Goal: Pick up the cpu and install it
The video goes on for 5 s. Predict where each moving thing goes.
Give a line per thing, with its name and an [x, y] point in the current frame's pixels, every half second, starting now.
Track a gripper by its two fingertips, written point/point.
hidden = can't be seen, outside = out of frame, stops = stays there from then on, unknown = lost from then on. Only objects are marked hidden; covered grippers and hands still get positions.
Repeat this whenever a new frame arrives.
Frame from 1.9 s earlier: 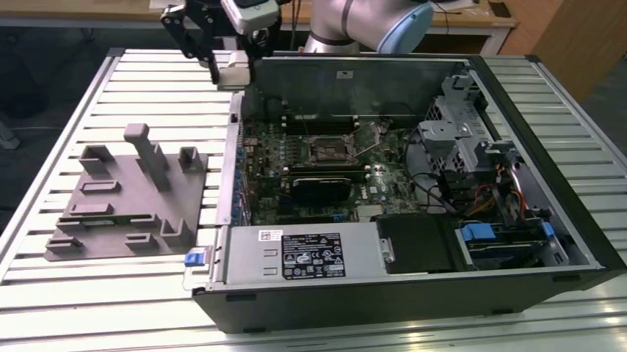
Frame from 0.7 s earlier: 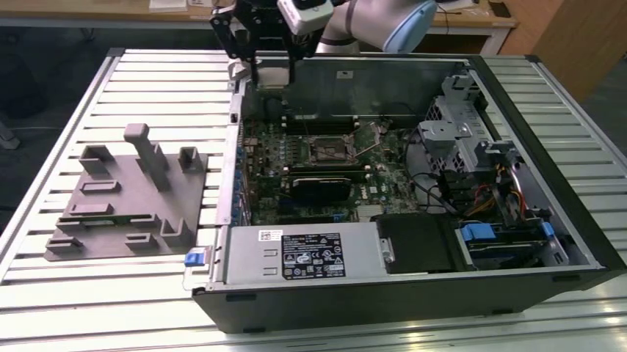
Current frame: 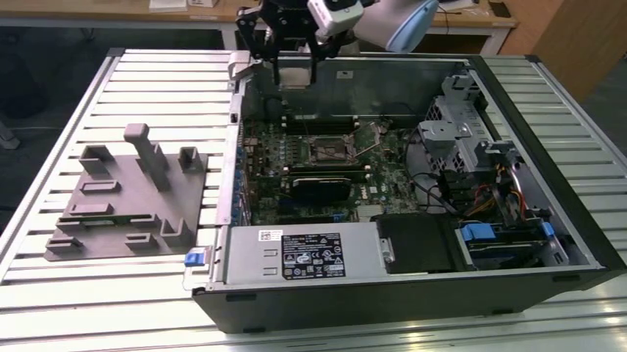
silver CPU chip: [294, 77] [310, 78] [321, 78] [326, 79] [331, 79] [335, 79] stops
gripper: [310, 90]/[280, 91] [325, 89]/[295, 91] [340, 89]/[310, 91] [350, 89]/[321, 91] [350, 89]/[321, 91] [350, 90]/[321, 90] [351, 91]/[322, 90] [352, 92]/[322, 90] stops

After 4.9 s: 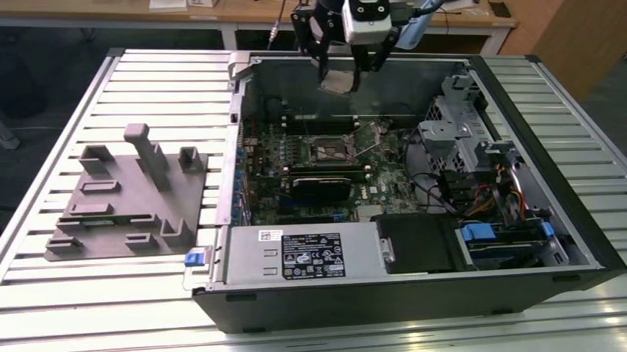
gripper: [353, 97]/[325, 90] [353, 98]/[326, 90] [353, 100]/[327, 90] [353, 101]/[328, 90] [353, 103]/[330, 90] [352, 104]/[331, 90] [352, 106]/[332, 91] [351, 107]/[333, 91] stops

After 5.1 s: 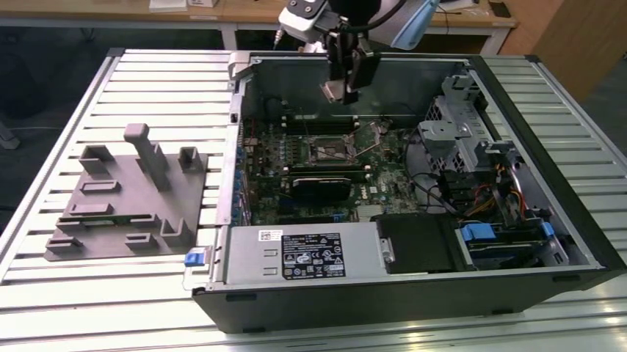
silver CPU chip: [337, 90] [337, 91] [337, 92] [337, 95] [337, 97] [337, 100] [336, 103] [336, 105] [335, 107] [334, 112] [334, 115]
gripper: [348, 111]/[337, 92] [347, 112]/[338, 93] [346, 113]/[339, 94] [346, 114]/[339, 96] [345, 118]/[340, 100] [344, 120]/[339, 101] [343, 122]/[339, 104] [343, 124]/[338, 107] [342, 126]/[337, 108] [341, 129]/[336, 112] [340, 133]/[336, 116]

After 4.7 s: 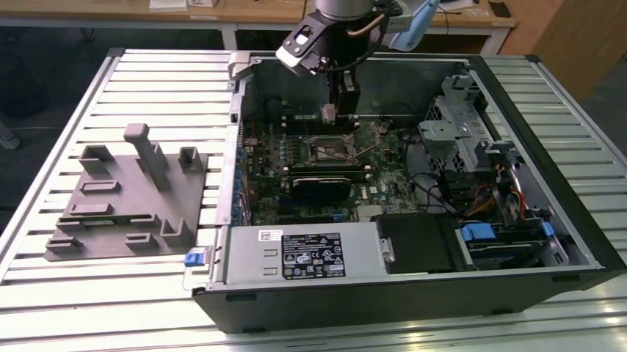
silver CPU chip: [334, 113] [334, 116] [333, 119] [333, 122] [332, 125] [332, 128] [332, 131] [331, 134] [331, 137] [331, 139] [331, 142]
gripper: [341, 131]/[336, 113] [340, 134]/[336, 117] [340, 137]/[335, 120] [340, 139]/[335, 122] [339, 142]/[335, 125] [339, 146]/[334, 129] [338, 149]/[334, 132] [338, 152]/[333, 135] [337, 154]/[333, 137] stops

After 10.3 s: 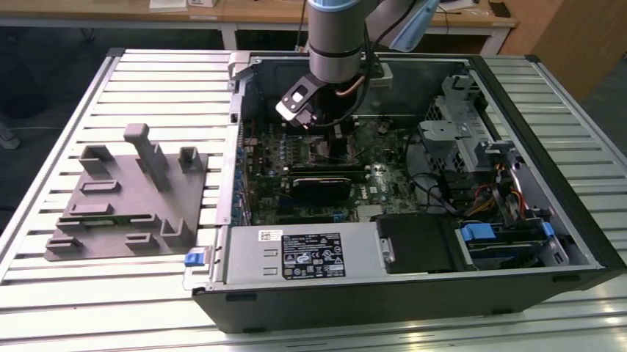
gripper: [334, 165]/[330, 146] [334, 164]/[330, 145] [334, 164]/[330, 145] [334, 166]/[331, 146] [334, 165]/[331, 145] [335, 161]/[331, 142] [334, 156]/[332, 145] [333, 151]/[332, 147] [333, 148]/[333, 148] stops

